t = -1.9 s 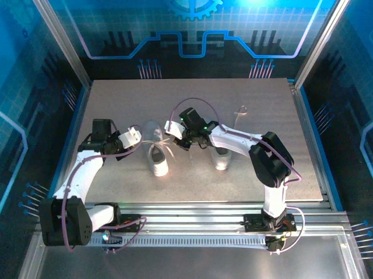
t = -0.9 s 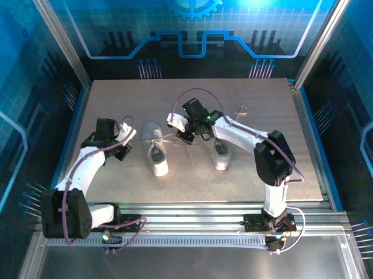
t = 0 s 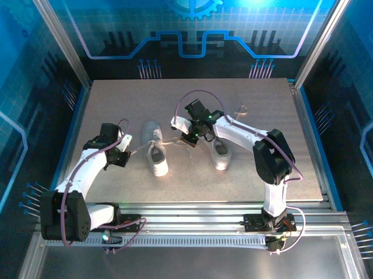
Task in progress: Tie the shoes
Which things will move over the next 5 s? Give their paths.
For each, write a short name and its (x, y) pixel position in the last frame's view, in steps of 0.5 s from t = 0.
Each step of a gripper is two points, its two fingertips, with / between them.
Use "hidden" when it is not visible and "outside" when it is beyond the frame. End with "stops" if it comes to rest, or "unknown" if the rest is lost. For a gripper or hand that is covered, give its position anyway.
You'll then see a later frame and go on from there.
robot's left gripper: (122, 159)/(122, 159) (121, 160)/(121, 160) (113, 157)/(122, 160) (109, 150)/(121, 156) (130, 139)/(141, 143) (183, 136)/(191, 145) (182, 140)/(190, 145) (182, 141)/(190, 144) (183, 151)/(192, 153) (186, 149)/(186, 149) (189, 118)/(189, 118)
robot's right gripper: (183, 138)/(183, 138) (183, 140)/(183, 140) (183, 142)/(186, 134) (182, 132)/(187, 122) (181, 141)/(188, 132) (226, 124)/(237, 121) (228, 151)/(238, 150) (229, 150)/(239, 151) (234, 124)/(245, 125) (230, 120)/(239, 120) (240, 126)/(240, 126)

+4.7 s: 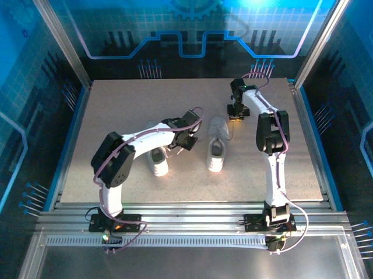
long white shoelace: (216, 135) (219, 133) (218, 133) (213, 134) (209, 130) (210, 128) (211, 128) (216, 130) (226, 134) (223, 133) (222, 133)
robot's left gripper: (186, 142)/(186, 142) (191, 110)/(191, 111) (195, 112)/(195, 112) (190, 121)/(190, 121) (182, 111)/(183, 111) (192, 109)/(192, 109) (200, 104)/(200, 104) (233, 99)/(233, 99) (241, 113)/(247, 120) (222, 112)/(227, 117) (210, 117)/(215, 121)
robot's right gripper: (233, 120)/(236, 120) (247, 121)/(247, 121) (244, 112)/(244, 112) (223, 120)/(223, 120) (201, 115)/(201, 115) (210, 111)/(210, 111) (198, 114)/(206, 112) (242, 116)/(252, 120) (248, 133)/(258, 138) (232, 143)/(241, 140) (232, 142)/(238, 137)

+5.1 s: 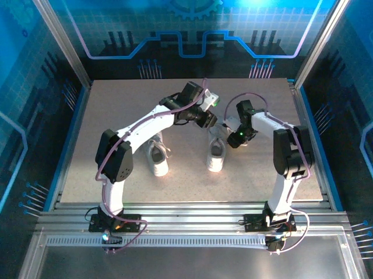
grey sneaker: (217, 144) (217, 144) (217, 144) (217, 144) (216, 144) (214, 144) (212, 145) (210, 148) stops
long white shoelace: (221, 133) (221, 133) (224, 133) (226, 138) (224, 139) (219, 138) (214, 137) (213, 136) stops
robot's left gripper: (209, 117)/(214, 121) (208, 118)/(213, 122) (220, 118)/(224, 123) (225, 134)/(228, 142) (226, 139)/(226, 139) (220, 131)/(220, 131) (219, 130)/(219, 130) (219, 130)/(220, 131) (209, 115)/(213, 117) (215, 125)/(219, 125) (219, 127)/(221, 127)
robot's right gripper: (232, 144)/(238, 139) (238, 144)/(238, 144) (247, 141)/(247, 141) (246, 149)/(246, 149) (241, 148)/(241, 148) (232, 144)/(232, 144) (222, 140)/(222, 140) (220, 136)/(220, 136) stops

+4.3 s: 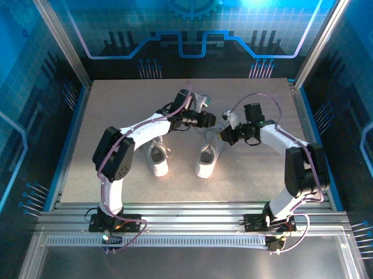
robot's left gripper: (211, 121)/(216, 122) (218, 127)/(221, 127) (220, 128)/(220, 128) (213, 120)/(213, 120) (202, 108)/(202, 108) (195, 104)/(195, 104) (201, 102)/(201, 102) (209, 98)/(209, 98) (211, 93)/(211, 93) (200, 85)/(206, 88) (189, 108)/(197, 109)
robot's right gripper: (219, 135)/(219, 135) (219, 135)/(219, 135) (219, 134)/(219, 134) (222, 135)/(225, 132) (230, 129)/(236, 126) (222, 124)/(230, 122) (201, 124)/(207, 118) (201, 116)/(202, 116) (205, 112)/(205, 112) (207, 111)/(207, 111) (209, 112)/(209, 112)

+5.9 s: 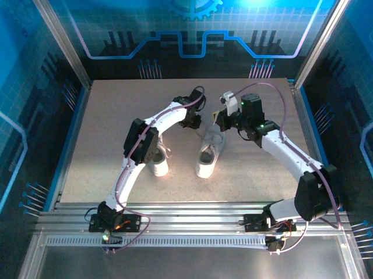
long white shoelace: (209, 134) (209, 131) (209, 128) (206, 131) (207, 142) (211, 144) (223, 147) (231, 149) (228, 148) (221, 146) (219, 146)
robot's left gripper: (190, 126)/(194, 126) (175, 101)/(176, 101) (164, 96)/(164, 96) (152, 108)/(152, 108) (139, 122)/(139, 122) (136, 127)/(136, 127) (132, 131)/(132, 131) (126, 131)/(126, 131) (146, 121)/(152, 120) (186, 135)/(190, 142) (203, 137)/(204, 145)
robot's right gripper: (214, 115)/(214, 115) (231, 105)/(231, 105) (244, 116)/(244, 116) (267, 140)/(267, 140) (273, 159)/(273, 159) (286, 157)/(286, 157) (287, 159)/(287, 159) (290, 156)/(290, 156) (271, 140)/(272, 140) (247, 143)/(257, 141) (230, 149)/(238, 143)

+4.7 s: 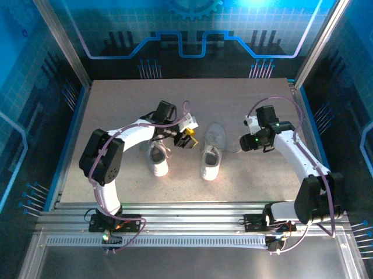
grey sneaker: (213, 151) (212, 151) (212, 151) (212, 151) (212, 151) (212, 151) (212, 151) (212, 150) (212, 150) (213, 150) (205, 144)
long white shoelace: (221, 146) (218, 147) (216, 147) (216, 147) (215, 147) (215, 146) (215, 146) (215, 146) (213, 144) (212, 143) (205, 137)
robot's left gripper: (195, 135)/(197, 143) (207, 139)/(207, 147) (201, 145)/(201, 145) (196, 141)/(196, 141) (195, 140)/(195, 140) (198, 142)/(199, 147) (204, 140)/(205, 146) (198, 142)/(199, 142) (194, 141)/(194, 141) (198, 144)/(198, 144) (200, 140)/(200, 140)
robot's right gripper: (244, 145)/(254, 142) (224, 154)/(231, 148) (220, 154)/(220, 154) (224, 153)/(224, 153) (227, 149)/(227, 149) (226, 147)/(226, 147) (225, 148)/(225, 148) (229, 145)/(229, 145) (231, 144)/(231, 144) (227, 135)/(227, 135) (223, 122)/(223, 122)

